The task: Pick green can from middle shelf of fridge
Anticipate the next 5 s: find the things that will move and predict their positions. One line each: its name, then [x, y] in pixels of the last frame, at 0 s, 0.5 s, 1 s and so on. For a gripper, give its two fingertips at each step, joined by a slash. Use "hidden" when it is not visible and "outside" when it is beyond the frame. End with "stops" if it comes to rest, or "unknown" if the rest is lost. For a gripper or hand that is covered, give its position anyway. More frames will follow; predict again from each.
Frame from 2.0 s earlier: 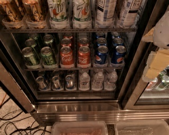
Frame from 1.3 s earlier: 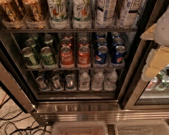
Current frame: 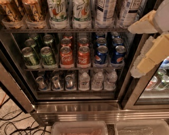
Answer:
robot gripper: [128, 29]/[133, 75] [124, 42]/[124, 89] [115, 58]/[113, 102] [109, 60]/[102, 98] [104, 57]/[92, 94] [102, 58]/[88, 93] [100, 61]/[79, 94] [104, 63]/[77, 90] [105, 64]/[77, 88] [103, 63]/[74, 85] [100, 64]/[69, 81]

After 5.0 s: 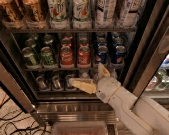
robot gripper: [100, 64]/[69, 81] [99, 64]/[67, 83] [96, 64]/[65, 84] [89, 69]/[59, 93] [81, 76]/[52, 103] [70, 80]/[39, 108] [63, 80]/[31, 109] [62, 76]/[30, 105] [64, 75]/[31, 102] [67, 73]/[34, 98] [69, 69]/[37, 93]

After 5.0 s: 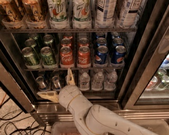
robot gripper: [69, 69]/[37, 93] [70, 67]/[39, 90] [70, 67]/[40, 87] [68, 67]/[41, 84] [62, 69]/[47, 78] [65, 68]/[43, 82] [64, 68]/[44, 80] [64, 65]/[42, 79] [62, 61]/[40, 76] [59, 59]/[38, 73] [57, 55]/[36, 70]

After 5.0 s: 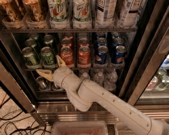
green can: [48, 57] [48, 57] [48, 57] [48, 57] [48, 57] [48, 57] [48, 56] [47, 54] [46, 51] [44, 50] [43, 50]
robot gripper: [57, 55]/[36, 70] [55, 53]/[36, 68] [55, 51]/[37, 66] [54, 51]/[39, 62] [54, 51]/[41, 60] [54, 51]/[41, 60] [54, 51]/[41, 60] [53, 48]/[39, 57] [51, 45]/[38, 55] [50, 44]/[37, 54] [49, 44]/[36, 55]

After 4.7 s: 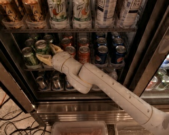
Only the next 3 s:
green can: [44, 50] [43, 51] [43, 52] [39, 60] [33, 69] [35, 76] [56, 75]
robot gripper: [49, 44]/[36, 54] [49, 44]/[35, 55] [48, 46]/[34, 57] [43, 53]/[29, 64] [37, 61]/[24, 74] [39, 66]/[27, 80] [59, 64]/[49, 78]

